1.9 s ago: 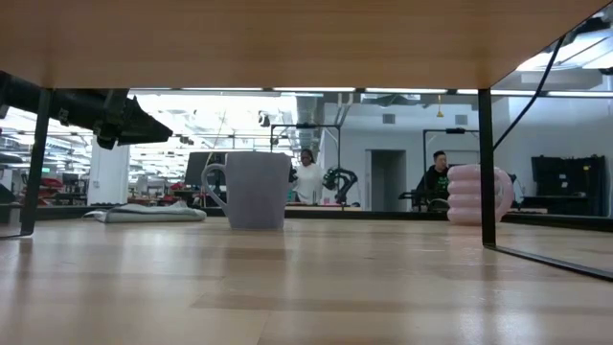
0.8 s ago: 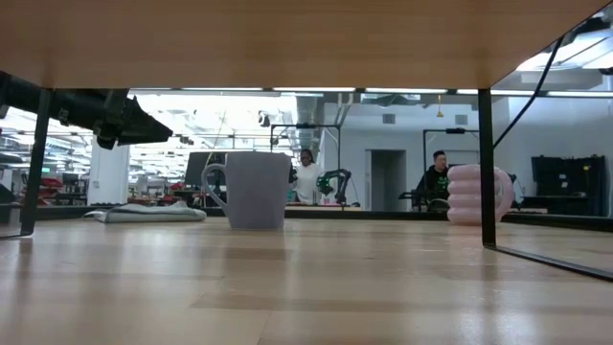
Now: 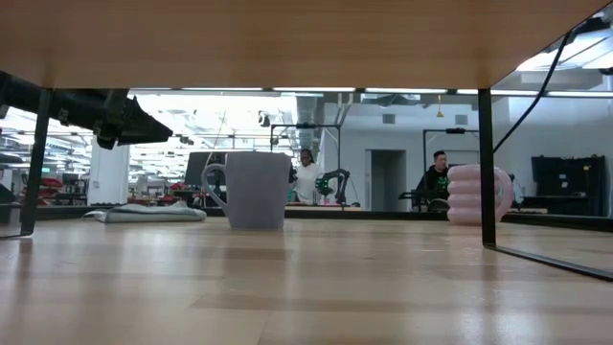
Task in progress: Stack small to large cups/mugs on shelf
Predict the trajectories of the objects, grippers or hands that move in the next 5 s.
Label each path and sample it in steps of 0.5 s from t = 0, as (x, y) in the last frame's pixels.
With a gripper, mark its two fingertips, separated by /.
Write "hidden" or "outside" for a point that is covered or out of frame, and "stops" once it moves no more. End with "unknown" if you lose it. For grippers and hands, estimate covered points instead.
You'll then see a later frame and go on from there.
right gripper: outside outside outside outside outside outside (485, 93)/(498, 95) (487, 111)/(501, 113) (489, 137)/(504, 138) (490, 155)/(505, 155) (489, 159)/(503, 159)

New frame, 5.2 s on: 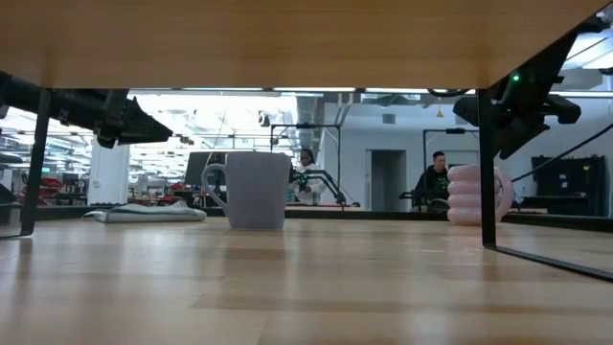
pink ribbed mug: (478, 196) (478, 196) (478, 196) (478, 196) (477, 196) (476, 196) (475, 196) (474, 196) (474, 196) (467, 190) (458, 184)
right gripper: (488, 159)/(502, 159) (488, 164)/(503, 164) (488, 169)/(505, 169) (489, 174)/(505, 174) (491, 180)/(504, 179) (493, 186)/(502, 185) (494, 186)/(501, 185) (495, 186)/(500, 186) (495, 186)/(500, 186) (487, 180)/(492, 180) (477, 173)/(482, 173)

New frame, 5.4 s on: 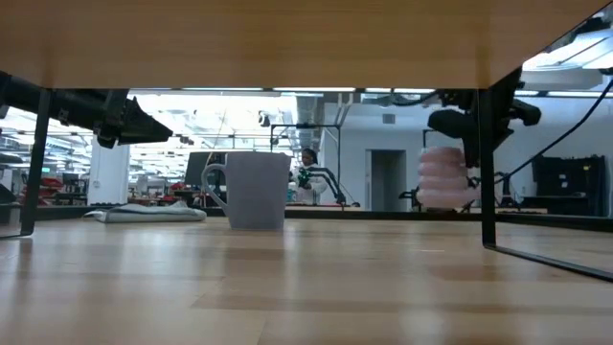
pink ribbed mug: (450, 179) (427, 141) (388, 78) hidden hidden hidden hidden hidden hidden hidden hidden
right gripper: (468, 168)/(474, 168) (447, 132)/(454, 132) (409, 69)/(416, 69) outside outside outside outside outside outside outside outside

